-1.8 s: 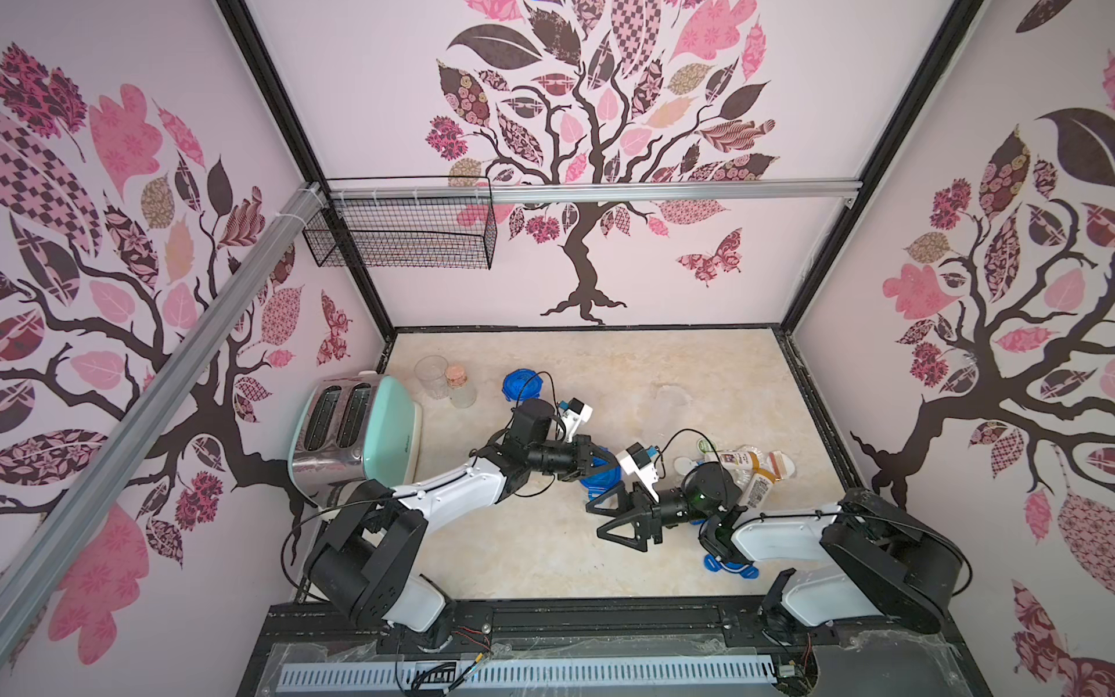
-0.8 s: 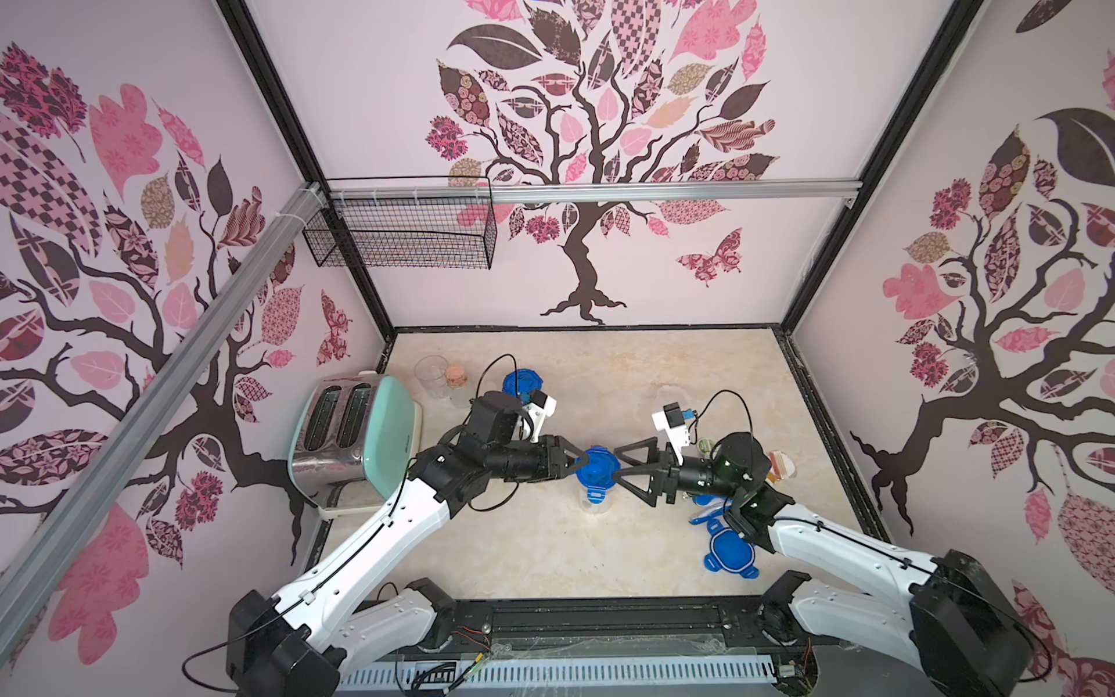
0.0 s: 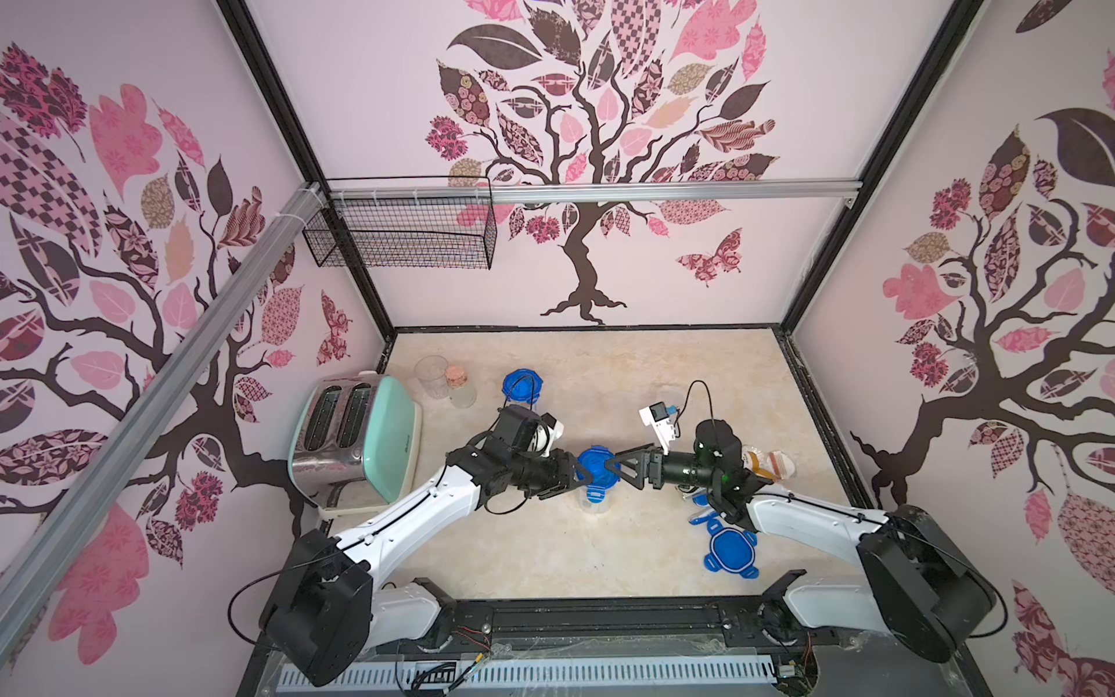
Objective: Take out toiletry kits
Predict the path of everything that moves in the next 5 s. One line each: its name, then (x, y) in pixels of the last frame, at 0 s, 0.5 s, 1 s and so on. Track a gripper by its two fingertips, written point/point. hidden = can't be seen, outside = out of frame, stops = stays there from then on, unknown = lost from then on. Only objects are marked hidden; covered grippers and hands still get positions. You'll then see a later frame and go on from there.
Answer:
robot's left gripper: (576, 484)/(592, 478) (580, 466)/(592, 460) (585, 456)/(597, 452) (584, 456)/(598, 451) (576, 452)/(591, 447) (575, 461)/(590, 457) (587, 469)/(600, 466) stops
robot's right gripper: (606, 463)/(616, 457) (606, 490)/(615, 483) (597, 504)/(602, 496) (593, 502)/(598, 495) (593, 499)/(596, 490) (594, 500)/(597, 491) (599, 507)/(603, 498) (603, 506)/(607, 500) (604, 507)/(607, 504) stops

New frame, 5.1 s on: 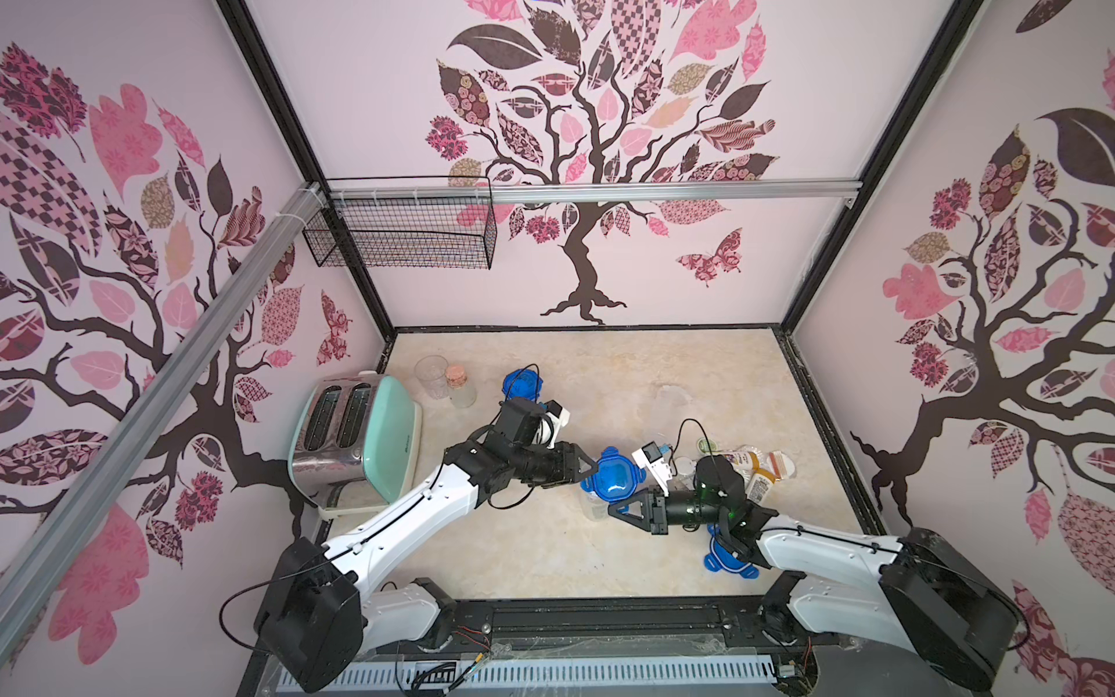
blue clip lid: (613, 476) (593, 499) (580, 512) hidden (589, 542) stops
robot's left gripper: (581, 472)/(597, 469) (560, 453)/(579, 451) (500, 443)/(522, 440) (474, 453)/(497, 449) (479, 454)/(502, 450) (482, 456)/(506, 452) stops
robot's right gripper: (609, 511)/(609, 510) (614, 502)/(615, 500) (587, 550)/(589, 546) (606, 549)/(607, 544) (611, 553)/(612, 541) (602, 580)/(605, 543) (605, 576)/(616, 539) (615, 524)/(636, 495) (594, 527)/(615, 493) (578, 512)/(601, 477) (573, 501)/(592, 473)

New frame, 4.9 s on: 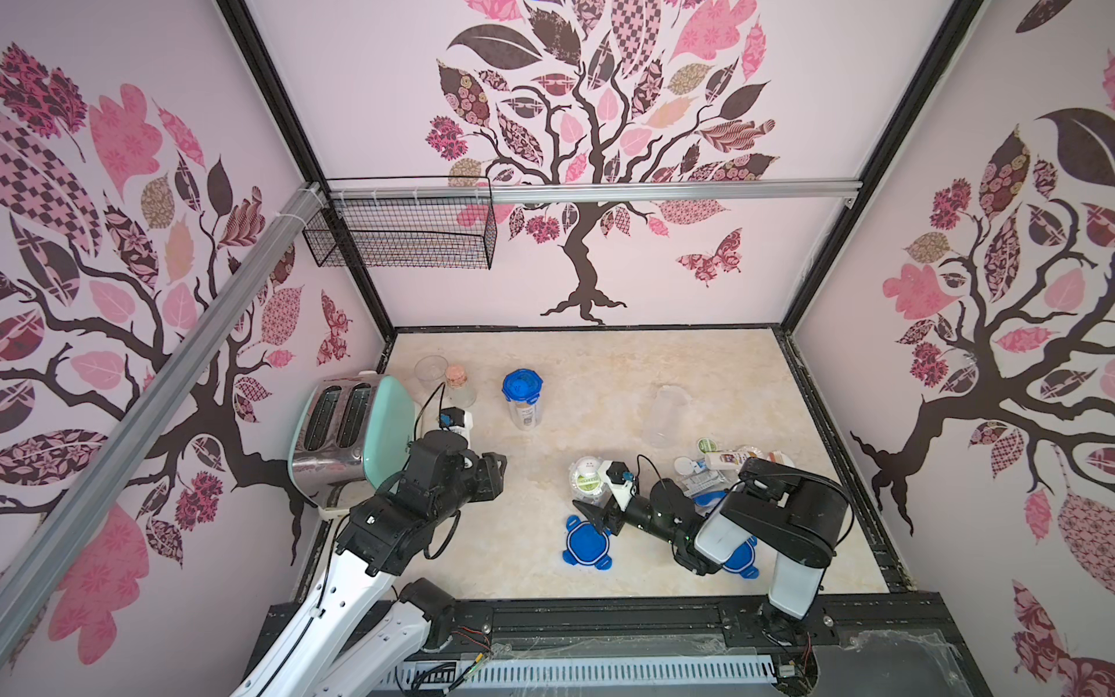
robot's left gripper: (482, 463)/(506, 460) (483, 463)/(507, 460) (498, 465)/(521, 464) (526, 485)/(551, 488) (548, 499)/(578, 507) (561, 500)/(592, 512) (566, 500)/(592, 508) (556, 496)/(583, 503) (554, 494)/(582, 499) (558, 486)/(586, 492) (551, 473)/(580, 480)
robot's right gripper: (573, 503)/(593, 473) (577, 495)/(595, 472) (583, 479)/(600, 469) (581, 485)/(595, 491) (578, 474)/(588, 491) (576, 472)/(585, 493) (575, 468)/(582, 491) (576, 469)/(586, 496) (577, 468)/(595, 490) (587, 461)/(608, 482) (598, 471)/(623, 489)

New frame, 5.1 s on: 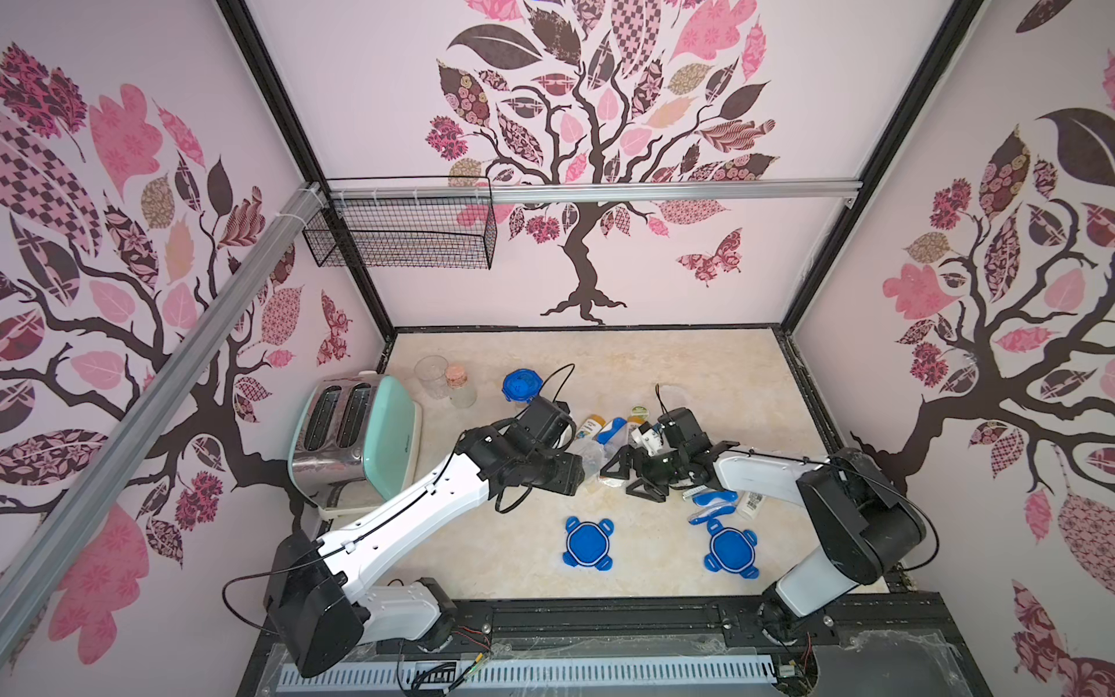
clear plastic container: (587, 464) (592, 453) (601, 443) (599, 422) (592, 389) stops
small toothpaste tube: hidden hidden (577, 490) (559, 511) stops
long white sachet: hidden hidden (622, 479) (638, 519) stops
robot's left gripper: (552, 469)/(581, 476) (558, 464)/(587, 472) (568, 449)/(597, 458) (565, 434)/(594, 442) (570, 401)/(596, 403) (572, 384)/(596, 386) (575, 387)/(600, 389) (572, 404)/(600, 407) (578, 362)/(607, 364) (508, 401)/(541, 402) (452, 451)/(489, 451)
robot's right gripper: (601, 473)/(626, 491) (616, 459)/(641, 477) (627, 446)/(651, 465) (639, 441)/(666, 458) (647, 453)/(677, 466) (651, 457)/(682, 470) (649, 458)/(679, 471) (648, 457)/(678, 470) (650, 458)/(680, 470) (646, 430)/(675, 441) (598, 412)/(631, 410)

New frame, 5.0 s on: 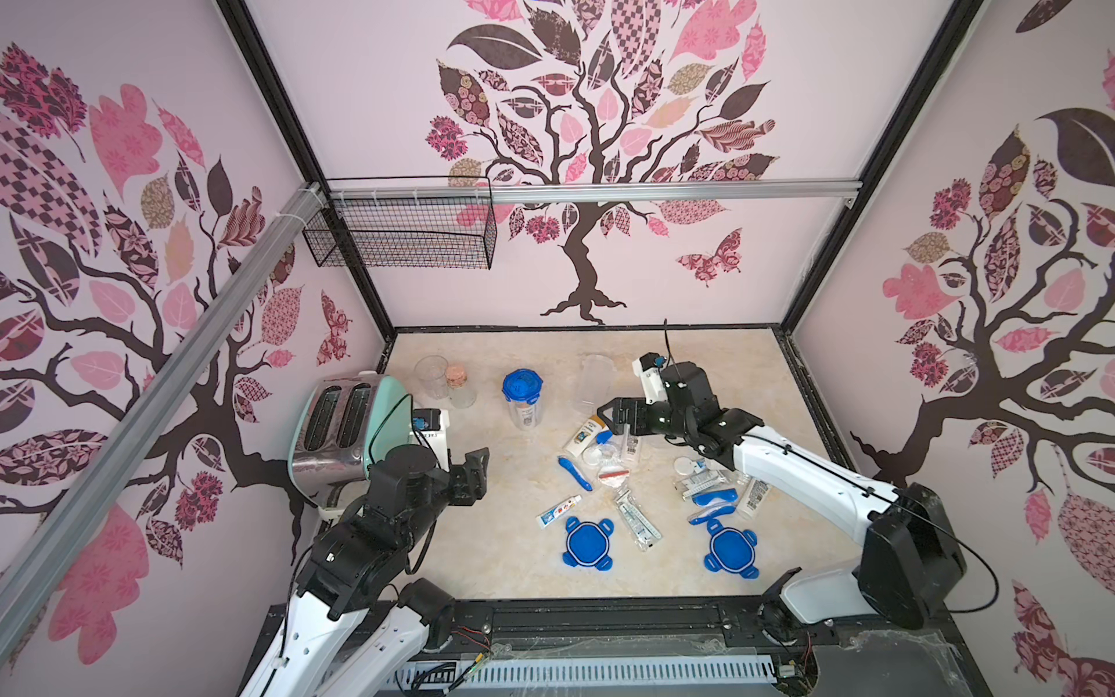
clear container with blue lid: (523, 397) (523, 397) (523, 397) (523, 399) (523, 399) (521, 402) (524, 421) (524, 445) (523, 458) stops
robot's left gripper: (452, 451)/(489, 451) (448, 453)/(485, 453) (448, 453)/(485, 453) (448, 453)/(485, 453) (450, 453)/(487, 453) (451, 453)/(488, 453) (448, 453)/(485, 453) (445, 454)/(483, 453) (443, 455)/(481, 453) (457, 455)/(491, 454) (519, 429)/(529, 425)
robot's right gripper: (598, 412)/(631, 410) (543, 403)/(570, 381) (524, 404)/(542, 374) (510, 397)/(524, 365) (512, 405)/(524, 374) (506, 412)/(519, 381) (511, 426)/(523, 398) (509, 468)/(519, 435) (508, 472)/(519, 436) (513, 461)/(527, 421) (571, 443)/(589, 429)

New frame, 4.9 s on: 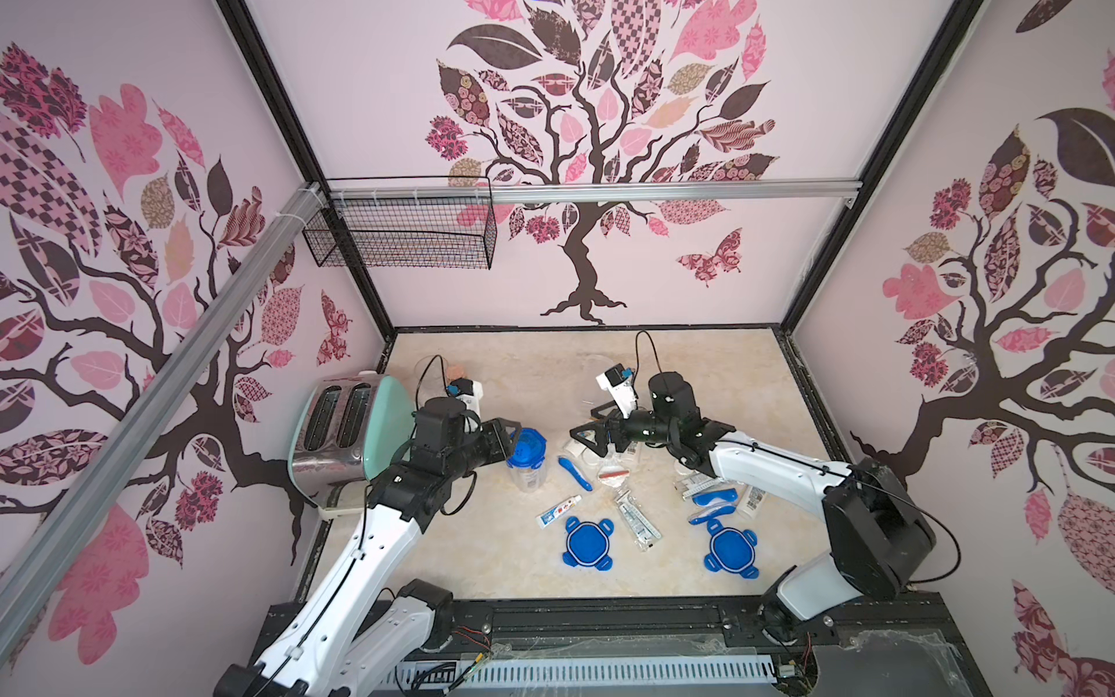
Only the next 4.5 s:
robot's left gripper: (508, 430)/(521, 426) (534, 434)/(539, 431) stops
robot's right gripper: (569, 435)/(589, 416) (562, 471)/(571, 462) (551, 479)/(557, 469) (544, 483)/(550, 472) (540, 482)/(543, 471) (536, 479)/(538, 469) (536, 480)/(536, 469) (539, 485)/(536, 469) (541, 495)/(535, 473) (540, 497)/(534, 475)

